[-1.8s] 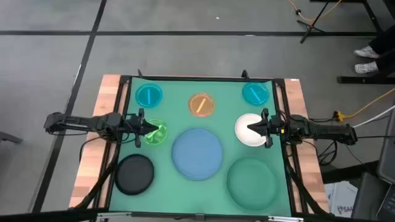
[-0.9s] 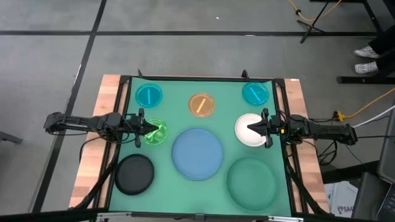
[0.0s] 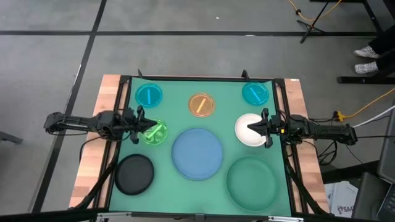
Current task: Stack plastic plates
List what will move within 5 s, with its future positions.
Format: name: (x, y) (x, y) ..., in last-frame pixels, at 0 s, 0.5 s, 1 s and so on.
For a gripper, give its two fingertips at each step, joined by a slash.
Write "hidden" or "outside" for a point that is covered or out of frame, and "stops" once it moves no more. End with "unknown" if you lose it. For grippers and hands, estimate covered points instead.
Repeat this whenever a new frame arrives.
robot's left gripper: (157, 123)/(157, 123) (159, 120)/(159, 120) (177, 126)/(177, 126) (194, 130)/(194, 130) (220, 151)/(220, 151) (234, 162)/(234, 164) (234, 156)/(236, 163) (233, 159)/(236, 164) (233, 157)/(236, 162) (231, 161)/(234, 166) (233, 163)/(234, 166)

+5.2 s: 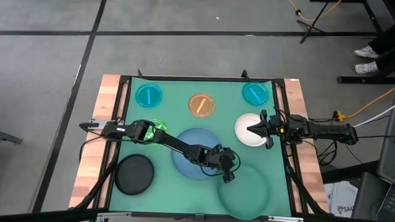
large green plate: (243, 192) (241, 193) (239, 195) (232, 187) (224, 179) (213, 166) (201, 151) (197, 150) (198, 152) stops
robot's left gripper: (234, 164)/(234, 164) (235, 164)/(235, 164) (236, 167)/(236, 167) (232, 165)/(232, 166) (222, 153)/(222, 153) (209, 139)/(209, 140) (192, 125)/(192, 125) (187, 125)/(187, 125) (188, 128)/(188, 129) stops

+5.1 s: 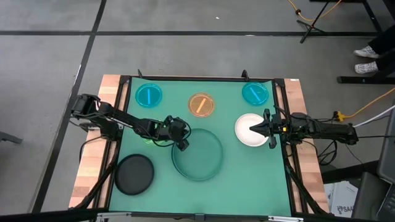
black plate: (135, 175) (135, 175) (135, 175) (135, 175) (135, 175) (135, 175) (135, 175) (135, 175) (136, 171) (141, 165) (148, 160)
robot's left gripper: (188, 131)/(188, 132) (187, 128)/(189, 132) (193, 134)/(195, 138) (193, 141)/(195, 146) (181, 160)/(184, 164) (160, 173)/(164, 175) (154, 175)/(158, 177) (153, 175)/(157, 177) (154, 175)/(157, 176) (155, 176)/(155, 176) (152, 177)/(152, 177)
robot's right gripper: (250, 129)/(250, 129) (250, 129)/(250, 129) (250, 129)/(250, 129) (250, 130)/(250, 130) (256, 117)/(256, 117) (257, 111)/(257, 111) stops

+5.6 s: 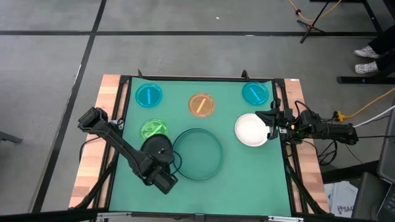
black plate: (157, 153) (171, 148) (184, 143) (195, 145) (196, 146) (195, 148) (195, 150) (195, 152) stops
robot's left gripper: (166, 167)/(166, 168) (177, 162)/(177, 163) (190, 159)/(190, 159) (201, 165)/(201, 165) (201, 164)/(201, 164) (200, 168)/(200, 169) (201, 169)/(202, 170) (202, 169)/(203, 173) (205, 162)/(205, 166) (204, 149)/(204, 153) (200, 142)/(201, 147)
robot's right gripper: (256, 113)/(256, 113) (256, 113)/(256, 113) (256, 113)/(256, 113) (256, 113)/(256, 113) (255, 113)/(255, 113) (255, 113)/(255, 113) (255, 113)/(255, 113) (255, 114)/(255, 114) (251, 117)/(251, 117) (240, 120)/(240, 120) (235, 125)/(235, 125)

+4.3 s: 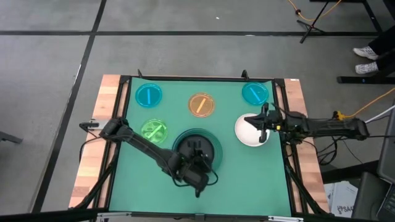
white plate: (252, 129) (252, 129) (252, 129) (252, 129) (252, 129) (252, 129) (244, 123) (235, 123) (220, 132) (205, 139) (198, 145)
robot's left gripper: (205, 153)/(206, 158) (203, 145)/(203, 149) (198, 146)/(197, 151) (196, 149)/(196, 153) stops
robot's right gripper: (244, 119)/(244, 119) (236, 122)/(236, 122) (234, 127)/(234, 127) (234, 137)/(234, 137) (240, 143)/(241, 137) (240, 141)/(241, 137) (241, 139)/(241, 139) (234, 138)/(234, 138) (226, 149)/(226, 149) (213, 157)/(213, 157) (205, 162)/(205, 162)

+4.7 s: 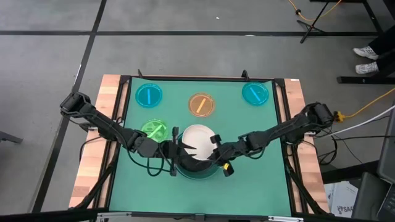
white plate: (199, 142) (197, 147) (195, 151) stops
robot's left gripper: (197, 149)/(197, 154) (196, 150)/(196, 155) (196, 150)/(196, 155) (196, 151)/(196, 155) (196, 151)/(196, 155) (194, 148)/(194, 152) (186, 142)/(187, 146) (167, 146)/(169, 149) (162, 147)/(163, 150) (159, 144)/(160, 147) (156, 141)/(157, 145)
robot's right gripper: (208, 159)/(208, 159) (204, 163)/(204, 163) (202, 167)/(202, 167) (203, 167)/(203, 166) (207, 165)/(205, 160) (224, 156)/(223, 150) (229, 148)/(229, 143) stops

